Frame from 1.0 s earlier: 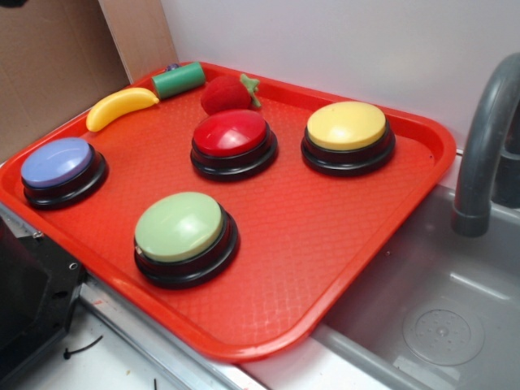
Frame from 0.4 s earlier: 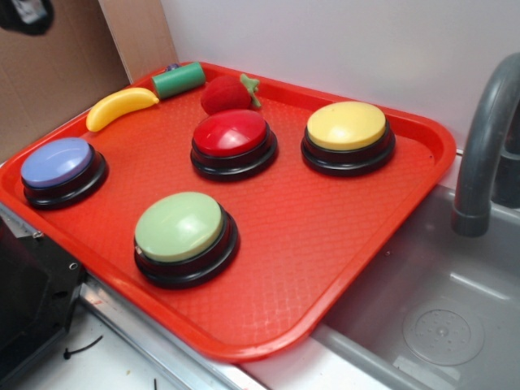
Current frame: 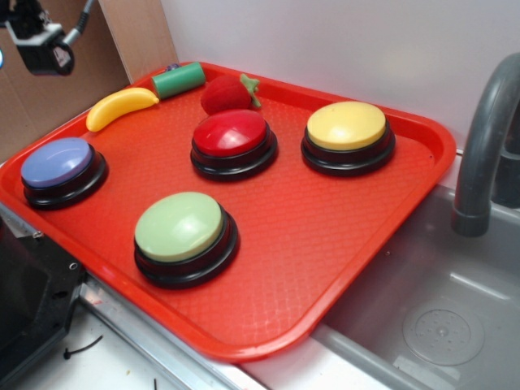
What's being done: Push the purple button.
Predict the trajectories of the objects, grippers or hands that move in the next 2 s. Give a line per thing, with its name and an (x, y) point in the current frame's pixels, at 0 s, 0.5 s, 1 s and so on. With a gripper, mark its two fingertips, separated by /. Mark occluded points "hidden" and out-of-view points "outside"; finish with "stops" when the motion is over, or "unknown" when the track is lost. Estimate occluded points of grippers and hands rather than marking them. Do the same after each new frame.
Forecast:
robot's right gripper: outside/(54, 70) (19, 130)/(71, 137) (42, 152)/(91, 163) (48, 147)/(97, 157) (35, 99)/(85, 107)

